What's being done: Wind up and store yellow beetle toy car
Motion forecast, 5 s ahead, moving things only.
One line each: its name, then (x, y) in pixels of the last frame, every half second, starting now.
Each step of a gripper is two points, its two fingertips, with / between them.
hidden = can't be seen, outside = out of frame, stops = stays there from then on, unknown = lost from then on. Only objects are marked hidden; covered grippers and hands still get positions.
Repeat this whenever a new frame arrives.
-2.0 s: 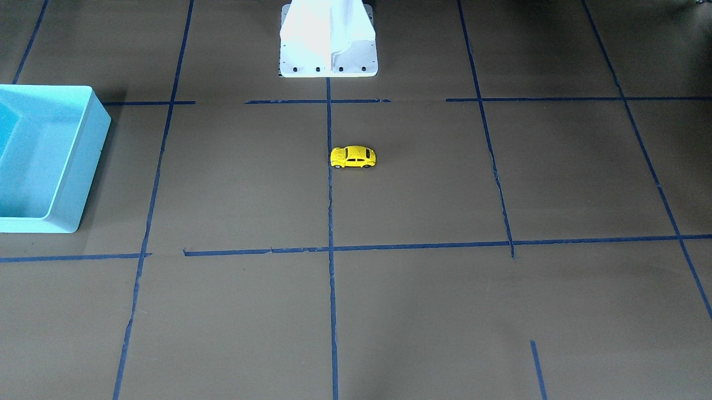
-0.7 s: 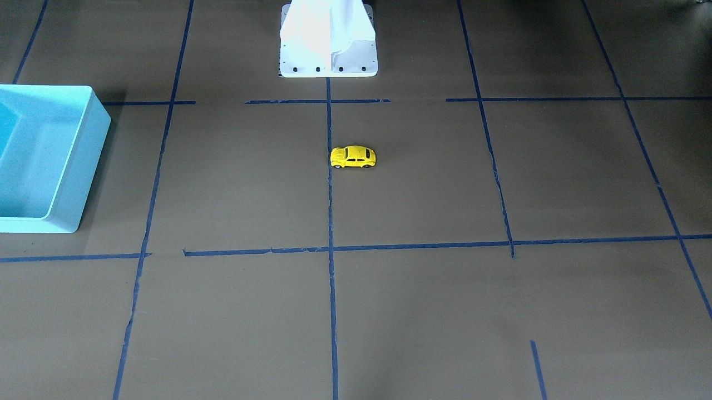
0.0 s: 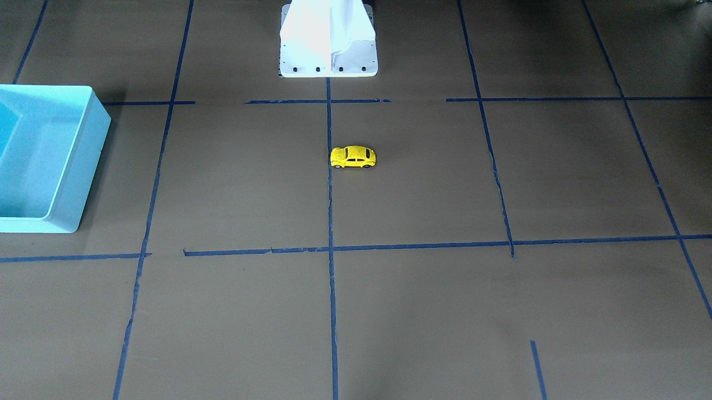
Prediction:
robot's left gripper: outside outside outside outside/(692, 129) (633, 168)/(582, 142) (490, 151)/(468, 121) (418, 152)/(414, 121) (395, 153)/(392, 122) (370, 168)/(368, 137) (362, 169)/(359, 138) (357, 168)/(355, 137)

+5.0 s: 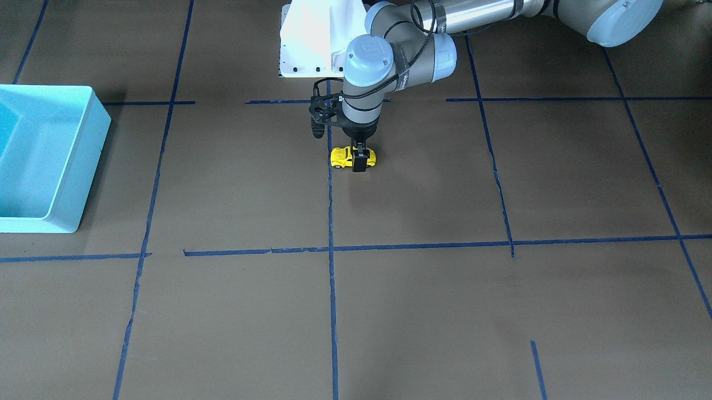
robot's left gripper: (357, 169)/(355, 137) (351, 171)/(349, 140) (346, 169)/(344, 140) (343, 168)/(342, 141) (341, 167)/(340, 140) (342, 169)/(341, 142) (341, 166)/(340, 149) (340, 170)/(339, 152) (335, 172)/(334, 154) (339, 174)/(336, 156) (347, 175)/(344, 158)

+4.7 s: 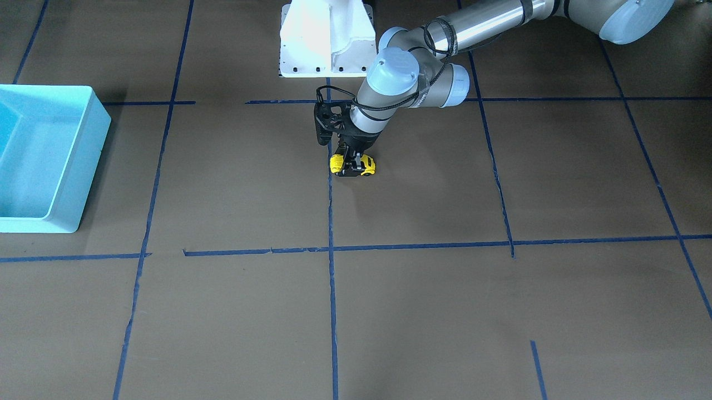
yellow beetle toy car: (353, 166) (363, 166) (373, 167) (344, 166) (293, 166) (242, 166) (208, 166) (176, 166) (162, 167) stops
robot's left gripper: (342, 174)/(339, 157) (353, 176)/(350, 159) (365, 176)/(362, 159) (366, 178)/(363, 156) (368, 181)/(363, 150) stops

